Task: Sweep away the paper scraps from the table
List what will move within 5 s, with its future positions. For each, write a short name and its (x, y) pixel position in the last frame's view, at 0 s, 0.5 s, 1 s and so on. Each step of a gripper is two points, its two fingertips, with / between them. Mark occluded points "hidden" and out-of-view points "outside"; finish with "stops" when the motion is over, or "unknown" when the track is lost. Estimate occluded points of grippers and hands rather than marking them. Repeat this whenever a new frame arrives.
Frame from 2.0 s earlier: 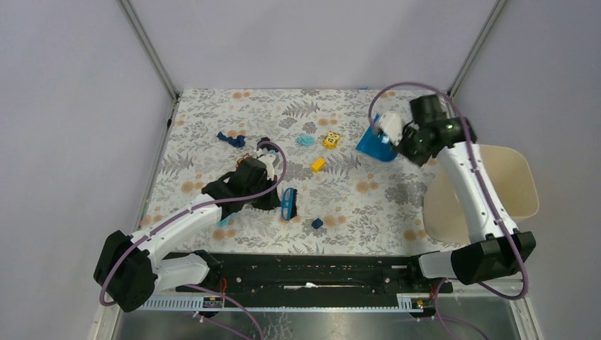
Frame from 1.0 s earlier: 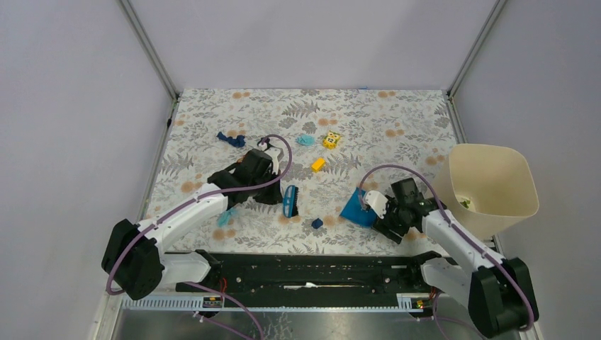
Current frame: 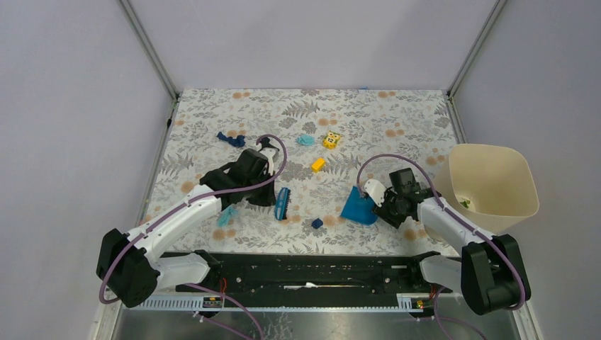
blue dustpan: (362, 209) (368, 212) (372, 225) (362, 228) (353, 230) (348, 231) (346, 232) (339, 237) (332, 241) (335, 241) (343, 234)
blue hand brush: (281, 203) (278, 203) (275, 209) (296, 218) (318, 217) (288, 198) (234, 203) (251, 213) (273, 225) (313, 235) (320, 220)
small dark blue paper scrap: (317, 224) (317, 224) (317, 224) (319, 224) hidden (339, 226) (337, 227) (329, 232) (322, 236) (339, 248) (346, 241)
long light blue paper scrap: (226, 217) (226, 217) (226, 217) (226, 217) (226, 217) (226, 217) (228, 217) (252, 220) (282, 225) (325, 238) (338, 230)
robot's left gripper: (273, 201)/(275, 201) (271, 201)/(273, 201) (268, 203)/(269, 203) (288, 213)/(289, 213) (313, 212)/(313, 212) (281, 194)/(283, 194) (234, 195)/(236, 195) (229, 208)/(231, 208) (282, 220)/(283, 221) (314, 226)/(315, 227) (314, 218)/(315, 218)
robot's right gripper: (388, 223)/(393, 212) (395, 225)/(397, 221) (405, 234)/(406, 229) (389, 226)/(389, 220) (381, 234)/(381, 229) (376, 234)/(377, 229) (375, 237)/(376, 231) (369, 242)/(370, 237) (360, 241)/(360, 236) (364, 245)/(364, 239) (370, 241)/(371, 236)

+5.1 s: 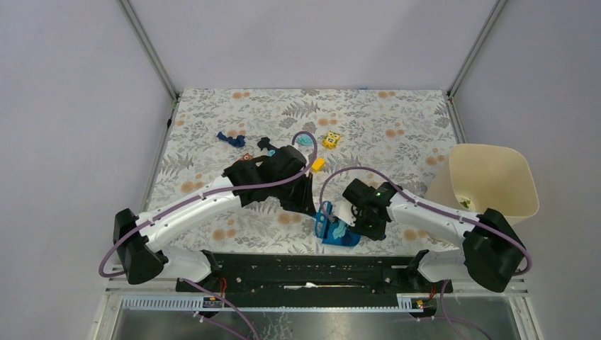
blue dustpan: (345, 233) (361, 228) (356, 219) (354, 220) (351, 222) (348, 219) (346, 217) stops
blue hand brush: (321, 218) (297, 193) (316, 202) (333, 205) (336, 192) (323, 186) (292, 178) (265, 172) (257, 181) (292, 185) (325, 189)
small dark blue paper scrap: (347, 239) (365, 235) (358, 226) (356, 226) (353, 229) (350, 226) stops
long light blue paper scrap: (340, 229) (356, 225) (350, 217) (349, 218) (349, 217) (346, 214) (345, 212) (345, 213) (345, 213) hidden hidden
white paper scrap: hidden (316, 209) (325, 215) (337, 218) (340, 210) stops
robot's left gripper: (314, 212)/(315, 213) (297, 184)/(298, 184) (315, 195)/(316, 195) (330, 196)/(331, 196) (330, 188)/(331, 188) (323, 183)/(324, 183) (295, 174)/(296, 174) (258, 158)/(259, 159) (264, 174)/(265, 174) (320, 195)/(321, 195) (318, 184)/(319, 184)
robot's right gripper: (373, 239)/(374, 234) (391, 235)/(392, 229) (386, 226)/(387, 221) (379, 227)/(381, 222) (378, 232)/(380, 227) (375, 228)/(377, 223) (373, 226)/(375, 221) (373, 228)/(375, 223) (373, 229)/(375, 224) (369, 227)/(370, 223) (368, 227)/(370, 222)

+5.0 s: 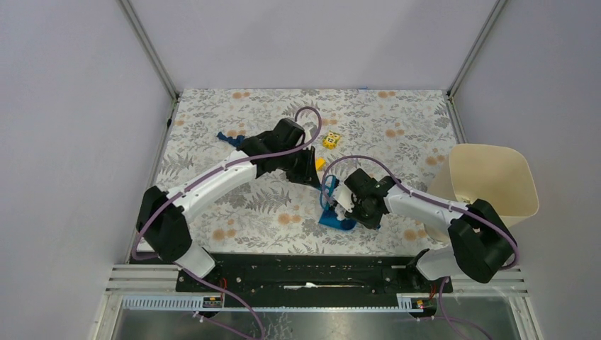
blue dustpan: (342, 216) (336, 205) (337, 189) (369, 170) (420, 145) (442, 139) (462, 136) (474, 145) (491, 170) (511, 187) (540, 169)
blue hand brush: (326, 189) (297, 188) (278, 196) (276, 201) (277, 202) (279, 202) stops
small dark blue paper scrap: (347, 224) (342, 212) (344, 196) (375, 177) (424, 155) (446, 151) (464, 148) (477, 157) (487, 178) (486, 189) (496, 192)
long light blue paper scrap: hidden (333, 192) (340, 182) (373, 163) (427, 141) (451, 135) (471, 130) (481, 134) hidden hidden (478, 193)
white paper scrap: (339, 211) (334, 200) (335, 182) (367, 162) (419, 139) (442, 132) (462, 128) (475, 135) (489, 164) (495, 185) hidden
robot's left gripper: (318, 184)/(319, 184) (287, 171)/(288, 171) (270, 200)/(272, 201) (269, 201)/(270, 202) (270, 202)/(271, 202) (271, 203)/(272, 203) stops
robot's right gripper: (368, 227)/(370, 222) (366, 222)/(368, 217) (360, 201)/(362, 195) (390, 184)/(393, 179) (440, 171)/(445, 167) (475, 177)/(481, 175) (482, 168)/(489, 166) (494, 178)/(501, 175) (516, 207)/(524, 204) (558, 219)/(565, 213) (583, 212)/(588, 204)

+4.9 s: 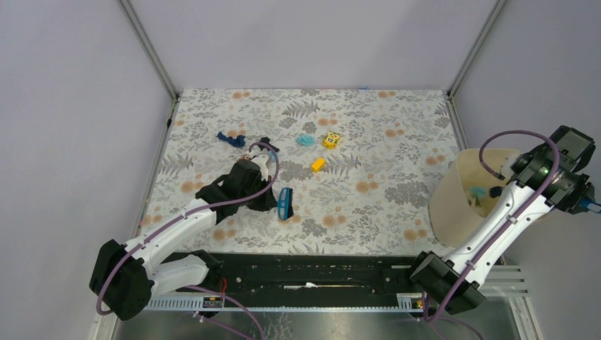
blue dustpan: (535, 183) (555, 126) (441, 114) (362, 180) (347, 201) (345, 201) (346, 197) (345, 200) stops
blue hand brush: (283, 203) (283, 204) (284, 203) (281, 151) (295, 124) (304, 128) (286, 158) (262, 109) hidden (267, 150) (291, 173)
black paper scrap: (268, 145) (268, 145) (268, 145) (268, 145) (268, 145) (268, 145) (268, 145) (268, 145) (268, 145) (275, 154) (300, 186)
small light blue paper scrap: (273, 156) (273, 156) (273, 156) (273, 156) (273, 156) (273, 156) (273, 156) (273, 156) (273, 156) (278, 163) (302, 198)
round light blue paper scrap: (305, 141) (305, 141) (305, 141) (305, 141) (305, 141) (305, 141) (285, 160) (284, 162) (284, 162) (288, 166) (314, 202)
robot's left gripper: (275, 203)/(276, 203) (275, 204)/(276, 204) (276, 204)/(277, 204) (271, 154)/(273, 154) (287, 126)/(288, 125) (295, 129)/(295, 128) (275, 161)/(276, 160) (258, 111)/(259, 111) (268, 121)/(269, 122) (274, 145)/(274, 146) (297, 179)/(298, 180)
robot's right gripper: (586, 209)/(591, 202) outside (466, 133)/(472, 128) (375, 193)/(378, 188) (371, 216)/(375, 210) (370, 224)/(377, 213) (377, 216)/(378, 216) stops

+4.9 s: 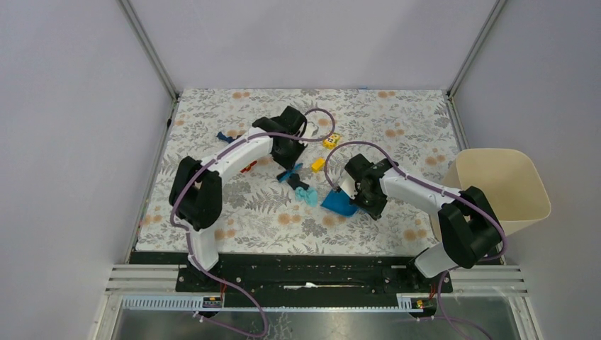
blue dustpan: (344, 201) (346, 202) (359, 216) (363, 228) (355, 227) (354, 226) (354, 226) (353, 225) (350, 223) stops
blue hand brush: (289, 171) (296, 180) (288, 192) (303, 210) (329, 217) (306, 198) (320, 204) (320, 203) (271, 173) hidden hidden
long dark blue paper scrap: (231, 139) (231, 139) (231, 139) (231, 139) (231, 139) (231, 139) (231, 139) (231, 139) (231, 139) (231, 139) (258, 150)
black paper scrap: (298, 182) (308, 197) (314, 204) (325, 207) (337, 212) (337, 212) (338, 214) (336, 216) (333, 215) stops
small light blue paper scrap: (300, 193) (308, 210) (312, 218) (325, 221) (343, 227) (347, 229) (347, 229) (346, 229) stops
round light blue paper scrap: (311, 197) (322, 216) (328, 224) (339, 229) (353, 233) (354, 232) (354, 232) (353, 231) stops
robot's left gripper: (291, 170)/(292, 170) (298, 186)/(299, 186) (280, 186)/(282, 186) (295, 202)/(296, 202) (326, 212)/(327, 212) (299, 184)/(300, 184) (315, 194)/(316, 195) (326, 201)/(327, 201) (274, 162)/(275, 162) (244, 134)/(245, 135) (263, 142)/(264, 142)
robot's right gripper: (375, 217)/(376, 215) (384, 227)/(384, 226) (397, 224)/(397, 223) (401, 235)/(401, 233) (390, 233)/(390, 232) (389, 234)/(389, 232) (389, 234)/(389, 233) (388, 234)/(388, 233) (384, 232)/(384, 230) stops

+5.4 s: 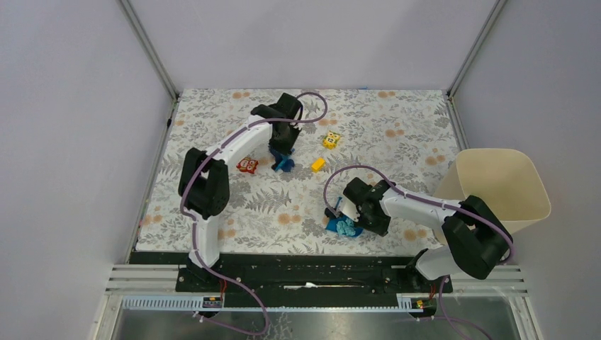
blue dustpan: (347, 222) (346, 220) (345, 217) (339, 205) (341, 193) (352, 182) (375, 163) (412, 148) (455, 142) (484, 163) (495, 188)
blue hand brush: (281, 160) (305, 181) (312, 182) (288, 172) (280, 175) (283, 179) (287, 183) (289, 184) (291, 185) stops
long dark blue paper scrap: (284, 161) (316, 200) (334, 221) (332, 212) (335, 202) (345, 189) (368, 170) (403, 156) (443, 148) (471, 168) (480, 194)
black paper scrap: (332, 214) (333, 213) (336, 212) (332, 199) (336, 188) (349, 176) (376, 160) (415, 147) (458, 142) (488, 163) (495, 189)
small light blue paper scrap: (342, 226) (344, 226) (347, 225) (345, 213) (349, 202) (362, 192) (384, 177) (417, 166) (456, 161) (484, 180) (496, 203)
round light blue paper scrap: (349, 228) (351, 228) (353, 226) (351, 216) (355, 206) (367, 195) (390, 178) (424, 166) (463, 161) (493, 179) (504, 201)
robot's left gripper: (286, 156)/(287, 156) (317, 204)/(318, 204) (308, 179)/(309, 180) (276, 169)/(277, 169) (275, 172)/(276, 172) (277, 177)/(279, 177) (282, 181)/(283, 181) (284, 183)/(285, 183) (286, 183)/(287, 183) stops
robot's right gripper: (382, 233)/(383, 232) (381, 232)/(382, 231) (380, 229)/(381, 228) (376, 218)/(377, 217) (381, 208)/(381, 207) (394, 201)/(394, 199) (414, 192)/(415, 191) (446, 182)/(448, 181) (487, 179)/(489, 178) (531, 203)/(533, 202) (551, 217)/(552, 216)

